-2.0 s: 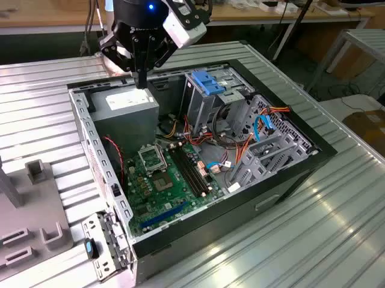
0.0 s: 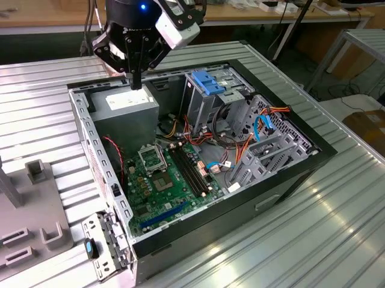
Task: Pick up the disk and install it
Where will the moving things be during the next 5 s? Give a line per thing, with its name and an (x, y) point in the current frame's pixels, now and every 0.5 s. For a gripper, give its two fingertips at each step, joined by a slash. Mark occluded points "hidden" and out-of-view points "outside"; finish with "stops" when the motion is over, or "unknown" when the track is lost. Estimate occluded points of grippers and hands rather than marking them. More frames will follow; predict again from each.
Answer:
gripper: (135, 87)/(135, 87) (132, 88)/(132, 88) (128, 88)/(128, 88) (122, 89)/(122, 89) (116, 90)/(115, 91) (112, 91)/(111, 91) (107, 92)/(106, 92) (101, 93)/(100, 93) (95, 94)/(95, 94) (90, 95)/(90, 95) (87, 96)/(86, 96)

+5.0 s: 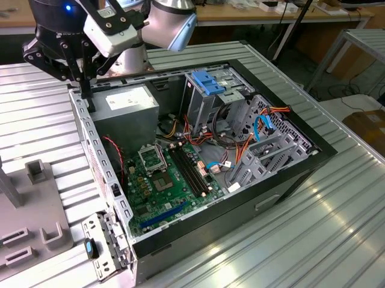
gripper: (87, 96)/(86, 96) (83, 96)/(82, 97) (77, 97)/(77, 97) (73, 98)/(72, 98) (69, 99)/(69, 99) (64, 100)/(63, 100) (59, 101)/(59, 101) (54, 102)/(54, 102) (48, 103)/(48, 103) (43, 104)/(42, 104) (36, 105)/(36, 105)

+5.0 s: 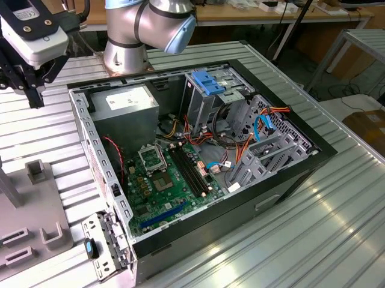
gripper: (36, 105)/(36, 105) (30, 106)/(30, 106) (21, 107)/(21, 107) (14, 109)/(13, 109) (6, 110)/(6, 110) outside outside outside outside outside outside

